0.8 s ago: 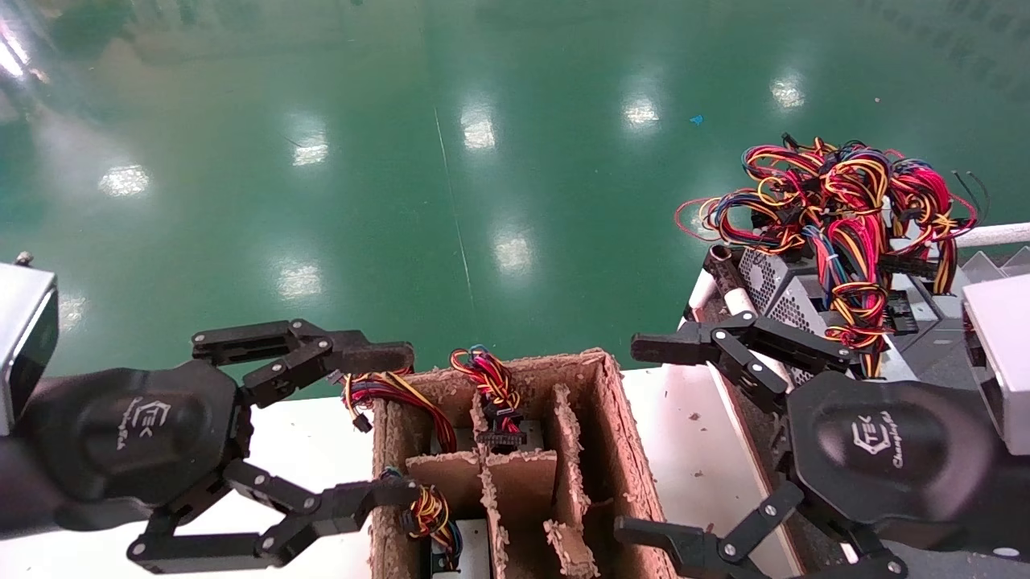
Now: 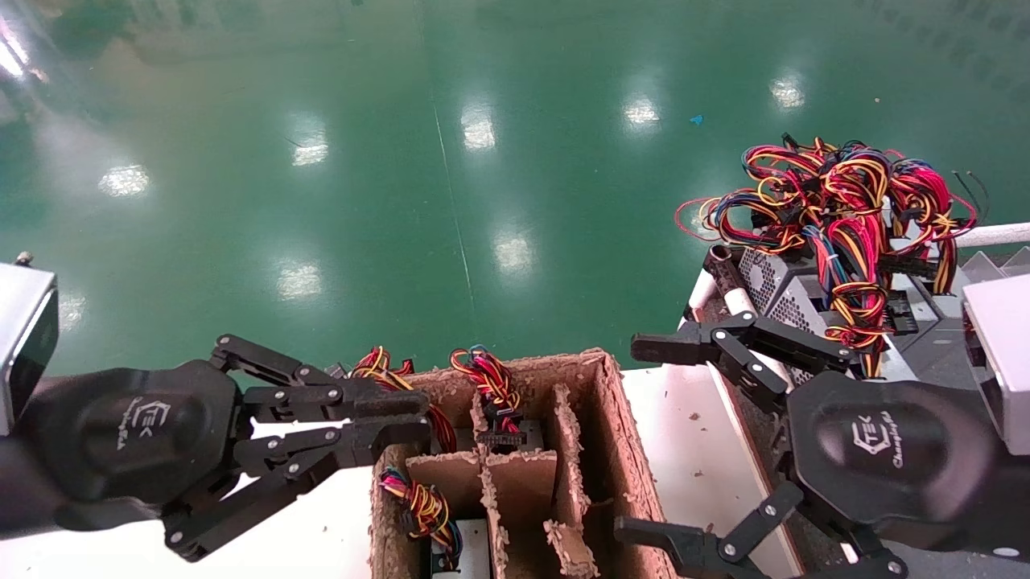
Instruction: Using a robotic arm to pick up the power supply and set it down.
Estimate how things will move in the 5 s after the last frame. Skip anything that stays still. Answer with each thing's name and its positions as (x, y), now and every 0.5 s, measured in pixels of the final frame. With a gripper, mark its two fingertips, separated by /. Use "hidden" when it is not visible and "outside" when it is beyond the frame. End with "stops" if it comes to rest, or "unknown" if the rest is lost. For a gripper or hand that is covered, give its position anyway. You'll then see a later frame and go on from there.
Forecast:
grey power supply with coloured cables: (452, 555) (452, 555) (452, 555) (452, 555) (452, 555) (452, 555) (452, 555) (450, 552) (465, 513) (556, 382) (673, 271)
robot's left gripper: (430, 437)/(428, 401) (431, 424)/(430, 414) (430, 437)/(428, 401) (421, 478)/(416, 367) (405, 511)/(400, 346) (399, 521)/(395, 341) stops
robot's right gripper: (653, 533)/(656, 390) (645, 532)/(650, 392) (569, 541)/(583, 421) (500, 577)/(518, 472) outside/(460, 504) outside/(447, 510) (419, 556)/(432, 507) (418, 531)/(424, 510) (424, 475)/(429, 456) (511, 324)/(519, 304) (750, 148)/(761, 124)

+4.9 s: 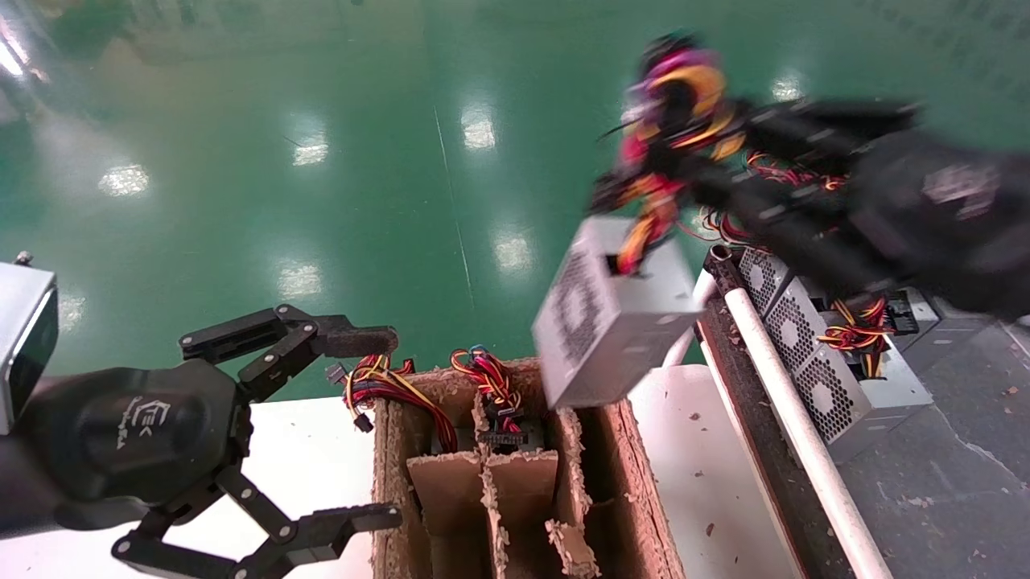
grey power supply with coloured cables: (628, 277) (853, 247) (993, 296) (998, 402) (976, 394) (945, 364) (929, 366) (918, 368) stops
robot's right gripper: (686, 184)/(696, 161) outside outside outside outside (991, 281)/(1003, 271) (945, 286)/(956, 277) (942, 290)/(961, 273) (957, 285)/(995, 248) (928, 288)/(973, 232) (848, 316)/(883, 246)

